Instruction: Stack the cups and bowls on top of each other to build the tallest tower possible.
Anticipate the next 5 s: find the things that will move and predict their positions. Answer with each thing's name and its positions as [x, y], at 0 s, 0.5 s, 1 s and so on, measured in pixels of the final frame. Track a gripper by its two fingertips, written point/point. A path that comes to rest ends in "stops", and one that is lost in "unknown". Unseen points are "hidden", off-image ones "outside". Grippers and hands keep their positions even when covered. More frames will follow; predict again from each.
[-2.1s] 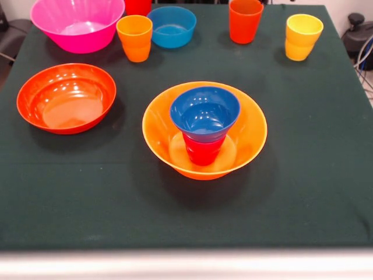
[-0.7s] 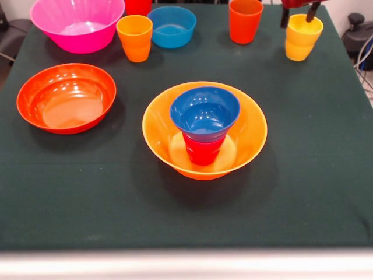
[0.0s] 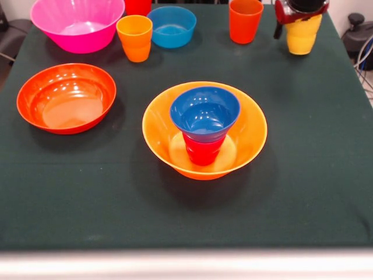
yellow cup: [302, 31] [304, 30] [304, 34] [304, 36] [298, 38] [276, 41] [258, 38] [254, 32] [252, 37] [238, 48] [219, 60]
gripper: [298, 33]/[281, 37] [289, 40]/[289, 40] [289, 43]/[289, 43] [286, 44]/[286, 44] [279, 45]/[279, 45] [252, 52]/[252, 52] [232, 47]/[232, 47] [237, 40]/[237, 40] [240, 40]/[240, 40] [216, 62]/[216, 62] [197, 77]/[197, 77]

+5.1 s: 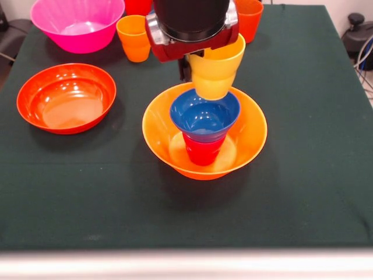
yellow cup: [216, 61] [205, 69] [202, 78] [204, 83] [205, 85] [204, 94] [199, 105] stops
gripper: [195, 77]/[195, 77] [185, 86]/[185, 86] [182, 97]/[182, 97] [186, 100]/[186, 100] [186, 100]/[186, 100] [187, 101]/[185, 102] [199, 102]/[172, 111] [199, 105]/[172, 113] [204, 101]/[178, 110] [222, 70]/[194, 79] [228, 47]/[198, 57]

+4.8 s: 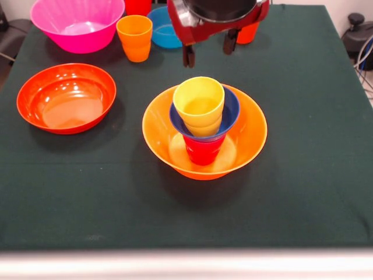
yellow cup: [199, 105] [199, 105] [199, 105] [199, 105] [199, 105] [202, 106] [206, 108] [205, 107] [205, 107] [198, 108] [192, 109]
gripper: [227, 53]/[199, 63] [226, 47]/[197, 56] [223, 58]/[194, 68] [232, 70]/[203, 80] [236, 88]/[208, 98] [245, 96]/[219, 106] [259, 97]/[233, 107] [256, 100]/[231, 110] [247, 102]/[222, 111] [225, 98]/[200, 106] [212, 91]/[186, 98]

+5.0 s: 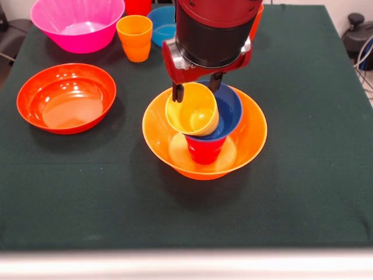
yellow cup: [192, 109] [196, 111] [200, 112] stops
gripper: [212, 91]/[186, 98] [212, 89]/[187, 96] [213, 88]/[187, 96] [216, 67]/[188, 74] [213, 49]/[194, 54] [204, 51]/[204, 51] [200, 68]/[200, 68] [190, 97]/[190, 97] [190, 116]/[190, 116] [191, 123]/[191, 123] [200, 122]/[200, 122]

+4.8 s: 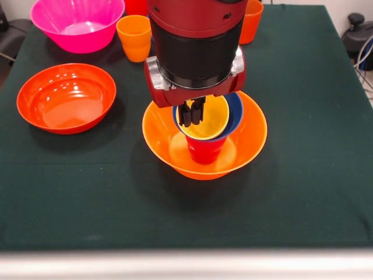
yellow cup: [203, 113] [203, 113] [203, 113] [203, 113] [203, 113] [203, 113] [201, 112] [202, 111] [207, 107] stops
gripper: [194, 123]/[194, 123] [207, 120]/[207, 120] [210, 117]/[210, 117] [203, 115]/[203, 115] [197, 110]/[197, 110] [198, 97]/[198, 97] [198, 95]/[198, 95] [199, 94]/[199, 94] [204, 85]/[204, 85] [207, 83]/[207, 83] [207, 83]/[207, 83]

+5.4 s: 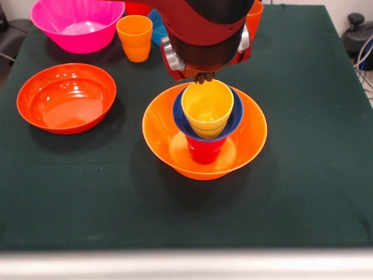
gripper: [208, 79]/[208, 79] [209, 64]/[209, 64] [210, 59]/[210, 59] [216, 37]/[216, 37] [231, 14]/[231, 14] [243, 7]/[221, 15] [241, 6]/[221, 12] [229, 19]/[210, 24] [207, 27]/[190, 32] [182, 26]/[165, 31] [186, 25]/[170, 31]

